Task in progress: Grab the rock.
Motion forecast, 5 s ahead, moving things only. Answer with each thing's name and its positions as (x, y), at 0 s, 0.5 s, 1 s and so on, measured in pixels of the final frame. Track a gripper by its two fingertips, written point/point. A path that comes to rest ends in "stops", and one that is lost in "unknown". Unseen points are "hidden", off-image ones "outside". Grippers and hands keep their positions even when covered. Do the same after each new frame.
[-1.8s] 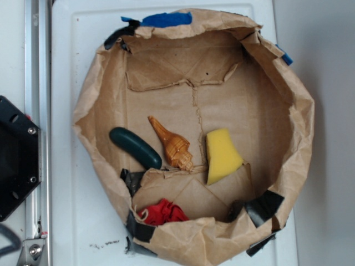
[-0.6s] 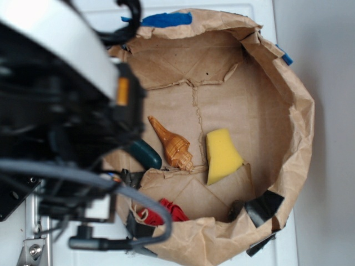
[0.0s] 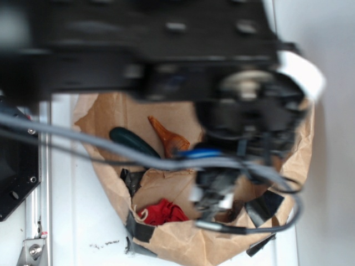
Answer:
black robot gripper: (214, 143)/(261, 155) (207, 141)/(251, 165) (202, 141)/(247, 165) (198, 146)/(244, 166) (187, 139)/(230, 156) (194, 162)/(235, 179) (200, 186)/(240, 202) (197, 189)/(235, 206) (204, 193)/(241, 207) (211, 196)/(246, 208) (215, 195)/(247, 206)

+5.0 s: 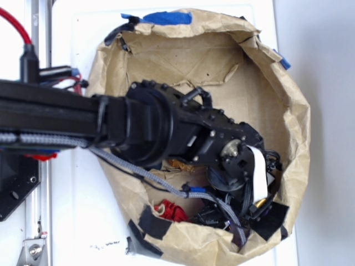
yellow sponge: hidden (225, 161) (226, 161) (226, 161) (225, 157) (212, 137) (215, 138) hidden hidden hidden (216, 143)
black robot gripper: (215, 195)/(247, 206) (222, 196)/(248, 206) (230, 197)/(247, 204) (234, 197)/(245, 202) (233, 187)/(244, 193) (214, 149)/(233, 158) (195, 134)/(230, 149) (186, 134)/(229, 152) (187, 150)/(229, 167) (197, 167)/(239, 184) (214, 178)/(253, 197)

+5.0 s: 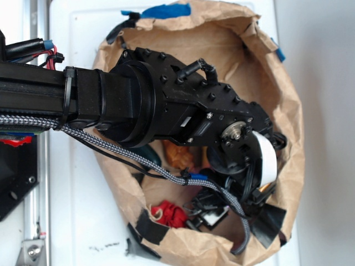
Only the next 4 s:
black robot gripper: (214, 178)/(253, 197) (217, 180)/(256, 198) (223, 185)/(259, 202) (230, 189)/(258, 203) (233, 190)/(256, 202) (221, 176)/(244, 188) (225, 140)/(249, 153) (217, 120)/(243, 130) (187, 108)/(215, 112)

